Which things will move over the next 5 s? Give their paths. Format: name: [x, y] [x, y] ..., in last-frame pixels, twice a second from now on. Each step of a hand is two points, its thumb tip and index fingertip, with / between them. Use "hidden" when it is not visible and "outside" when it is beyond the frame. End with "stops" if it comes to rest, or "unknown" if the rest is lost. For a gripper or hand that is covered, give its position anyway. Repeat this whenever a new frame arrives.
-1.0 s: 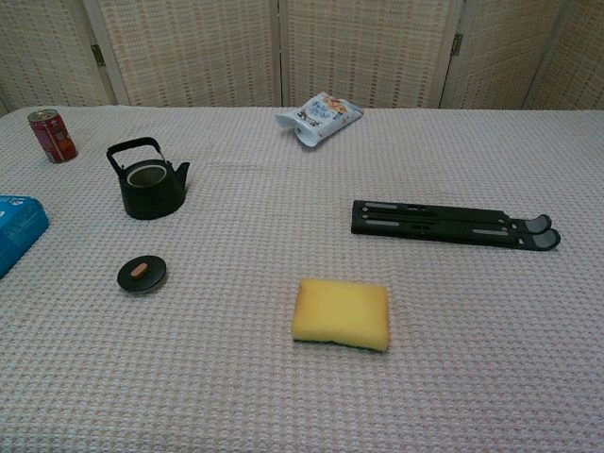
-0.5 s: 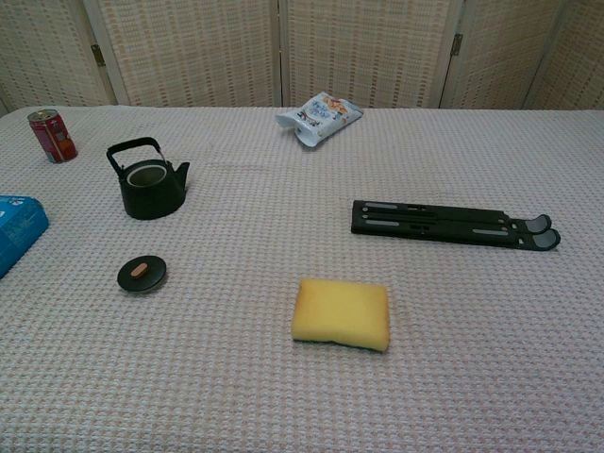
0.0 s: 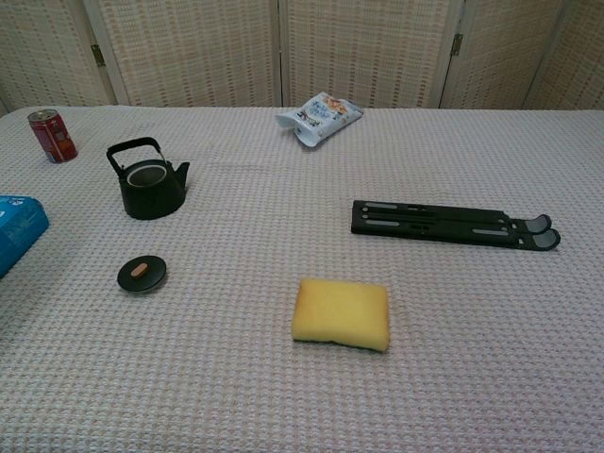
black teapot lid with wooden knob: [142, 274] [142, 274] [142, 274] [142, 274] [142, 274] [139, 273] [137, 247] [141, 183] [144, 166] stops
left robot hand: outside [82, 238]/[136, 188] [124, 277]/[182, 226] [131, 294]/[186, 247] [126, 298]/[176, 257] [124, 295]/[167, 261] [126, 266]/[163, 236] [131, 200]/[164, 171] [131, 181]/[165, 153] stops

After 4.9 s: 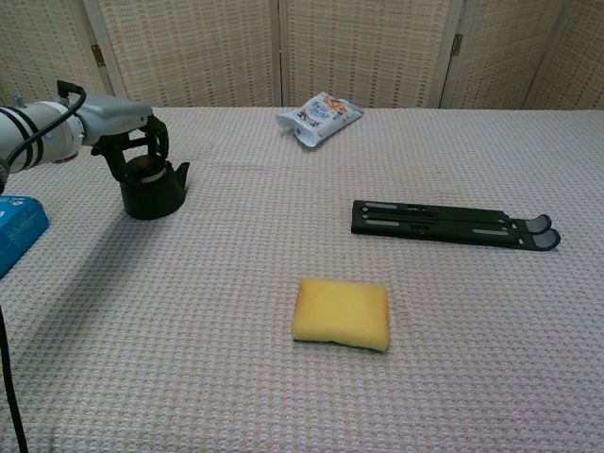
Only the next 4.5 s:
left robot hand: [134, 182]/[164, 157] [135, 183]/[169, 152] [135, 184]/[176, 137] [125, 196]/[168, 146] [120, 206]/[164, 155] [117, 211]/[161, 160] [106, 208]/[149, 156] [99, 208]/[142, 157] [94, 180]/[131, 124] outside

